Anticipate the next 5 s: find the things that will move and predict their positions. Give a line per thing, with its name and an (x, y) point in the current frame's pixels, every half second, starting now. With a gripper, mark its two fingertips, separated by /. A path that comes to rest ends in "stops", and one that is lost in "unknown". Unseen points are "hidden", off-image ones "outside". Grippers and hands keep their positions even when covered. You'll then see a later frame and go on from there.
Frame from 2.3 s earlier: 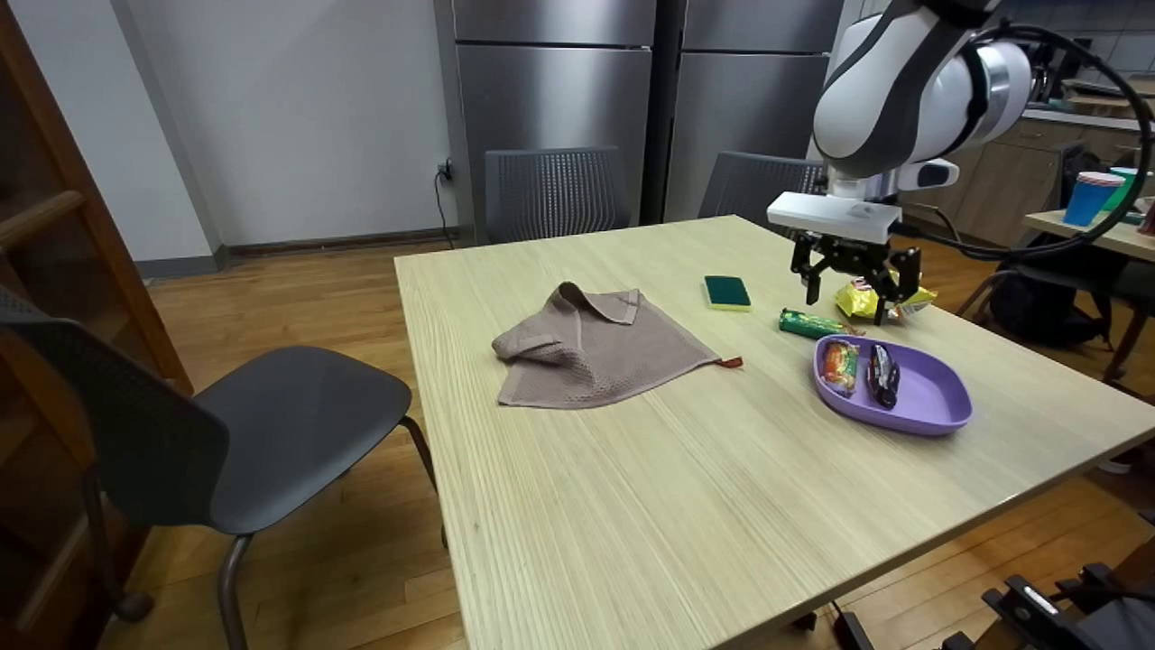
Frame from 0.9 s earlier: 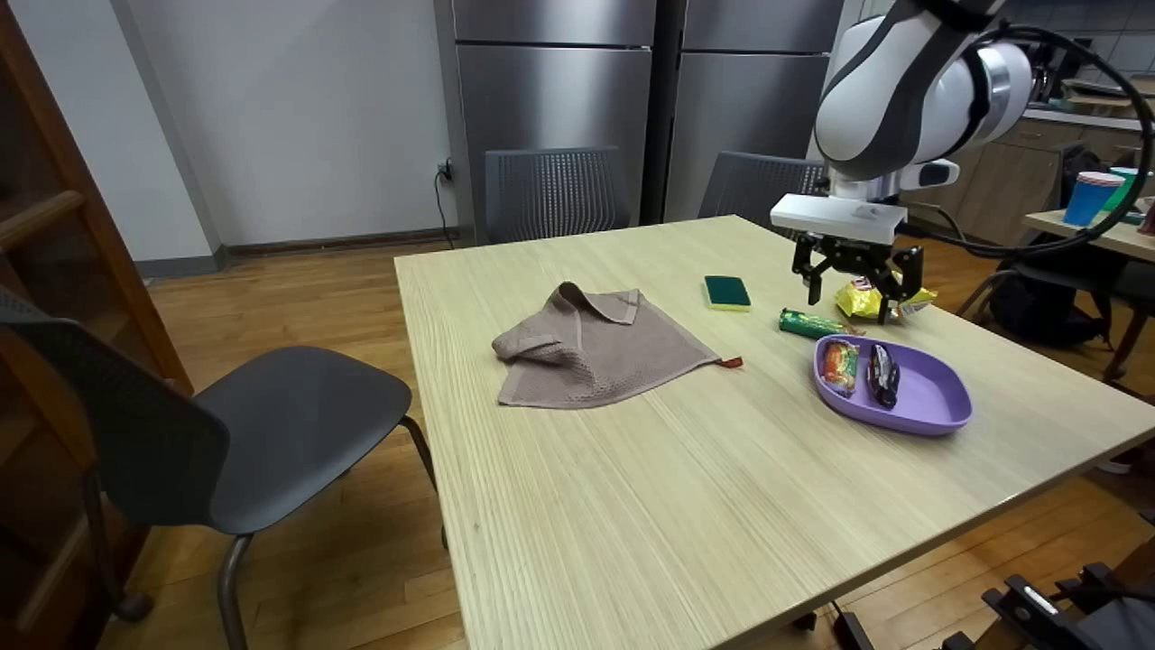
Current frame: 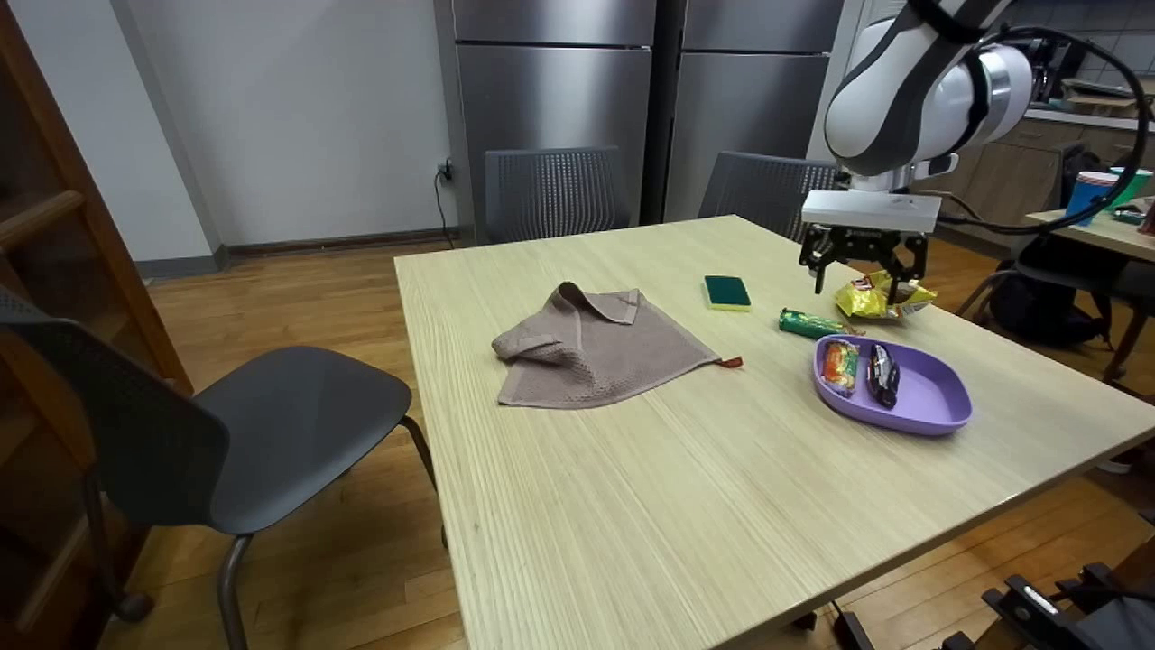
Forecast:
gripper: (889, 301)/(822, 293) (872, 302)/(808, 301) (858, 305)/(799, 307) (850, 311)/(796, 313) (841, 313)/(792, 319) (833, 318)/(786, 326) stops

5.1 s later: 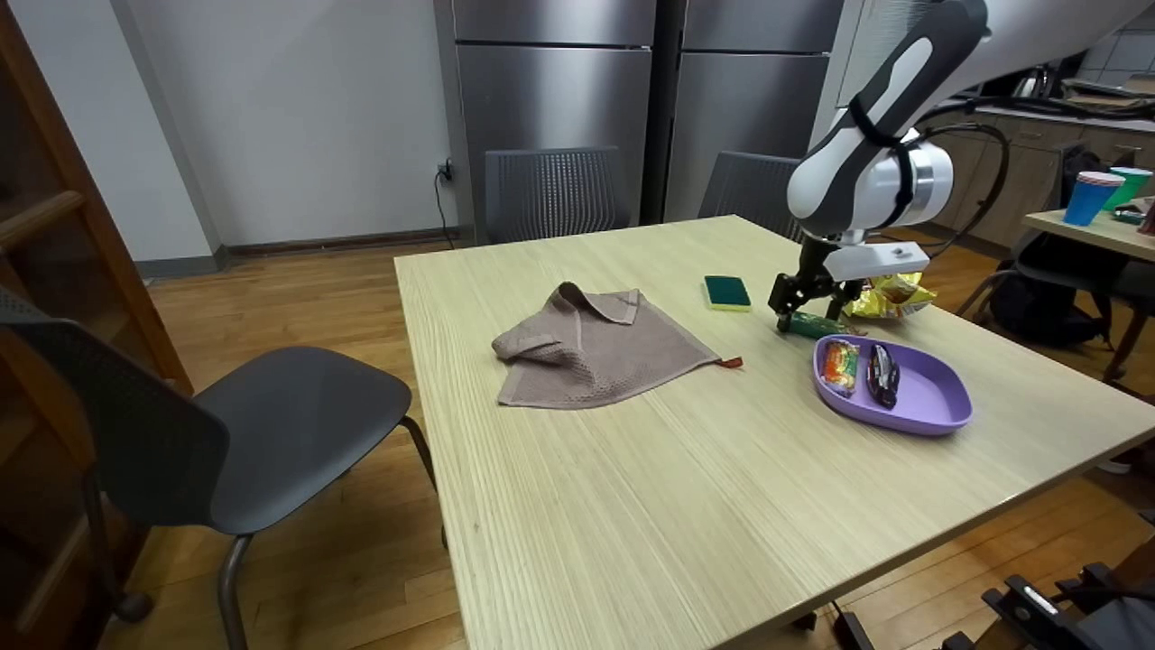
green snack packet: (818, 327) (818, 327) (817, 326) (816, 322) (819, 313) (825, 305) (834, 303) (850, 308) (878, 317) (908, 332) (932, 350)
gripper: (829, 322)/(786, 332) (819, 327)/(787, 335) (812, 327)/(793, 331) (810, 319)/(791, 323) (812, 308)/(793, 313) (820, 298)/(799, 301) (832, 298)/(809, 300) (849, 306)/(823, 307) (875, 316)/(848, 317) (904, 330)/(875, 330) (930, 350)/(898, 349)

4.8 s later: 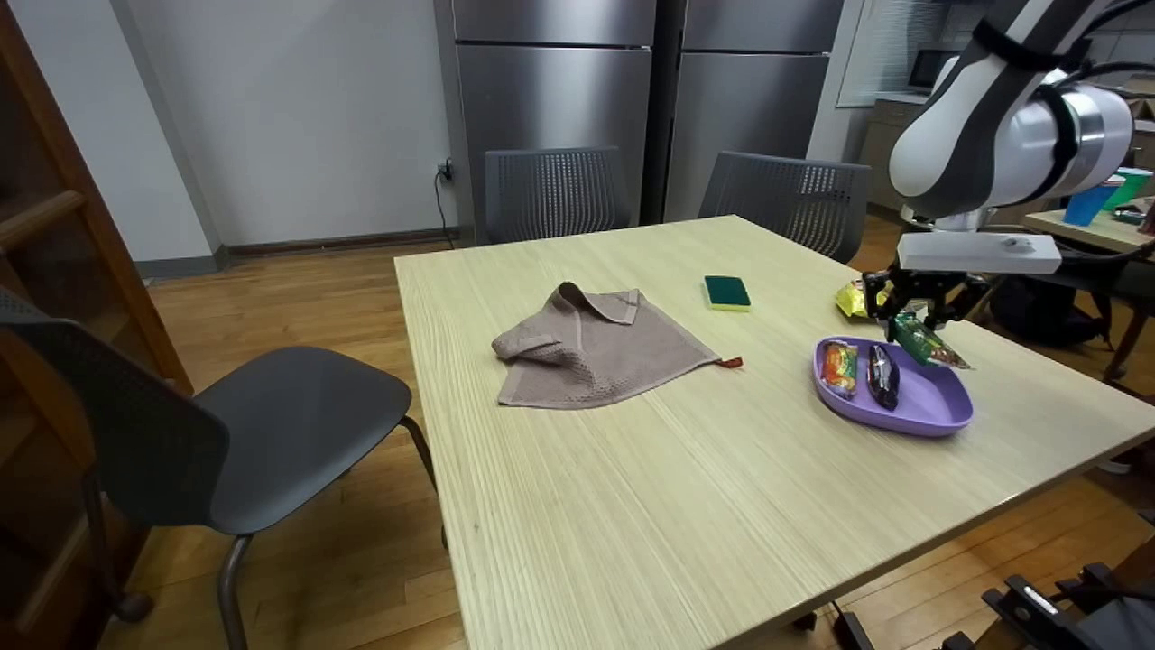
green snack packet: (926, 343) (940, 360) (942, 370) (940, 374) (933, 384) (926, 392) stops
gripper: (921, 342)/(890, 341) (937, 360)/(904, 359) (938, 368)/(904, 366) (940, 373)/(906, 370) (951, 373)/(900, 369) (969, 365)/(891, 359) (953, 348)/(878, 342) (918, 329)/(847, 322) (865, 318)/(797, 310) (820, 316)/(755, 305) (786, 327)/(723, 315)

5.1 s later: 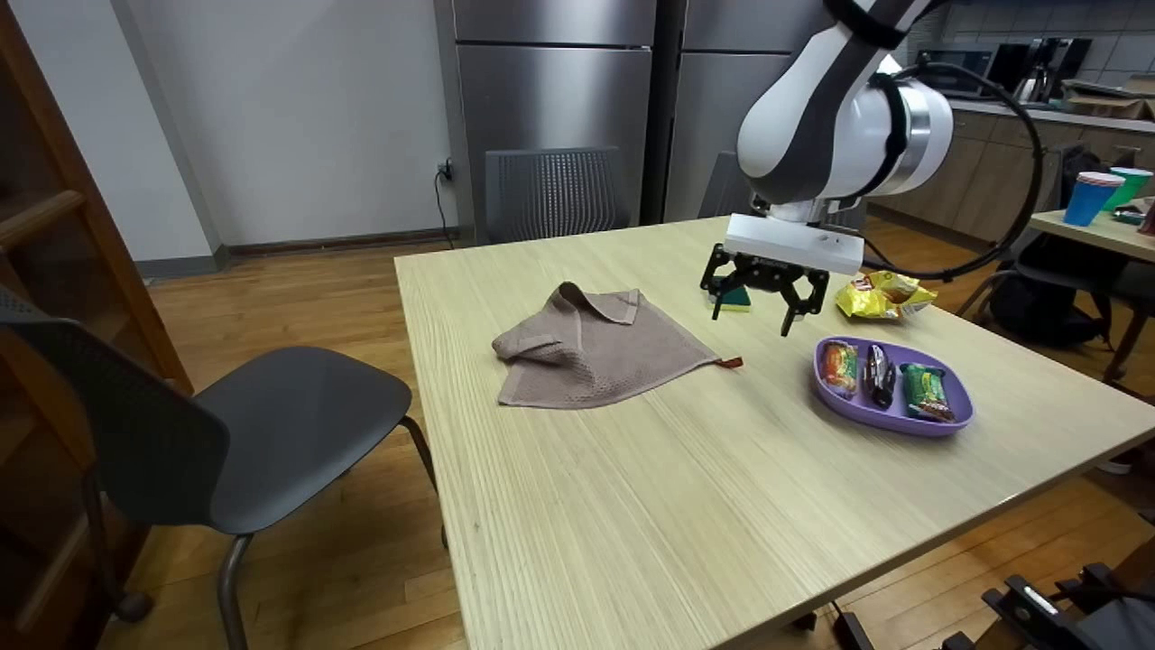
gripper: (781, 331)/(718, 319) (770, 338)/(709, 326) (755, 344)/(695, 332) (747, 348)/(688, 337) (739, 351)/(681, 341) (733, 352)/(677, 342) (730, 353)/(674, 344) (730, 355)/(674, 345) (729, 360)/(680, 352) (711, 353)/(695, 350) (705, 349)/(702, 349)

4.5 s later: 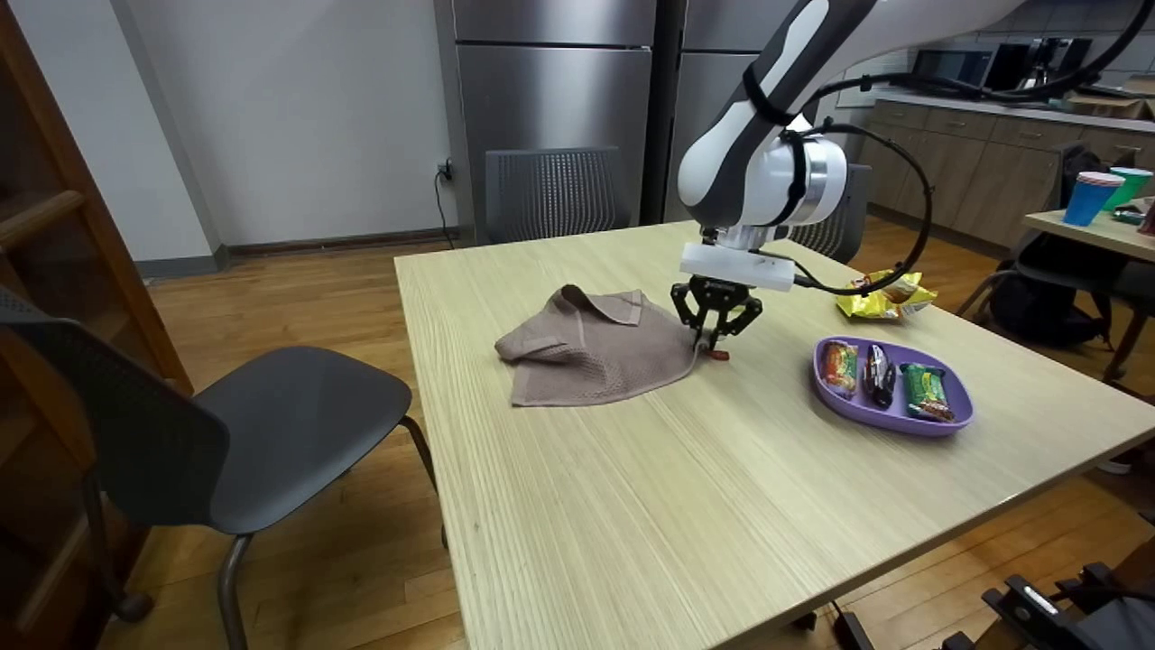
brownish-grey towel: (599, 348) (601, 348) (608, 349) (630, 351) (660, 354) (683, 358) (705, 362) (732, 366) (763, 368) (787, 369) (812, 371)
gripper: (710, 352)/(696, 350) (705, 349)/(702, 348) (711, 337)/(708, 336) (737, 326)/(733, 326) (768, 324)/(765, 323) (793, 332)/(790, 332) (815, 334)/(811, 333) (847, 328)/(843, 328) (872, 322)/(868, 321) (899, 319)/(896, 319) (938, 328)/(934, 328)

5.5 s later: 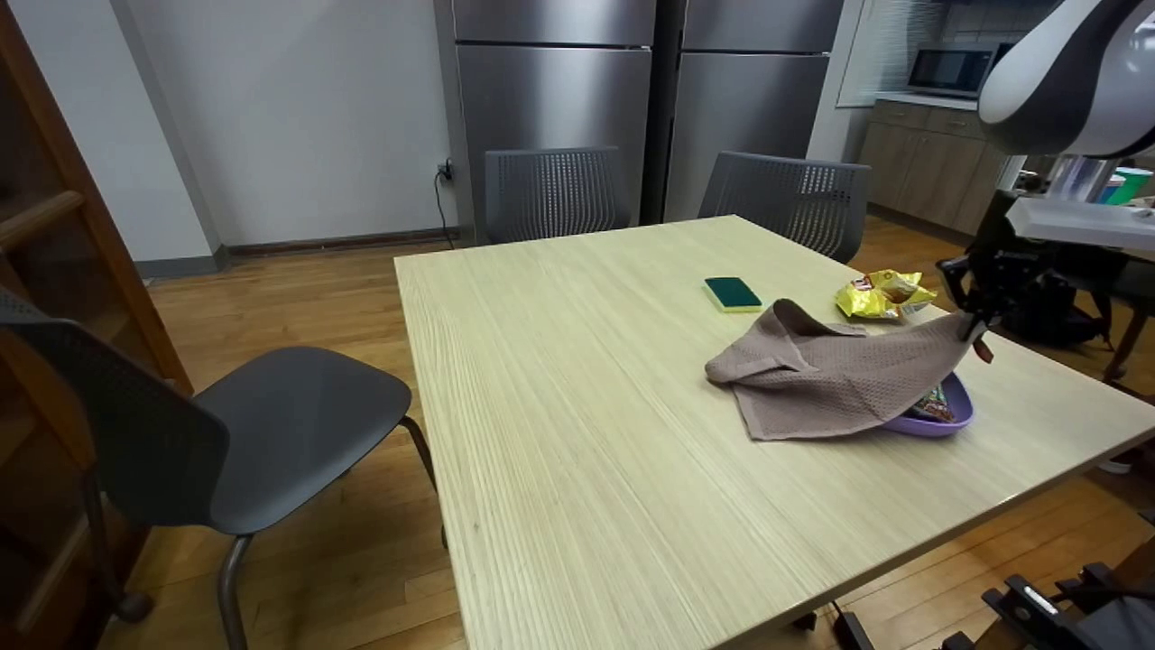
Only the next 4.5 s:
brownish-grey towel: (836, 374) (863, 381) (869, 387) stops
gripper: (970, 338)/(966, 338) (1013, 356)/(1009, 355) (1027, 363)/(1010, 363) (1044, 355)/(983, 355) (1027, 335)/(953, 334) (968, 318)/(898, 312) (917, 326)/(850, 317) (881, 346)/(815, 334) (863, 361)/(798, 345) (857, 367)/(793, 351)

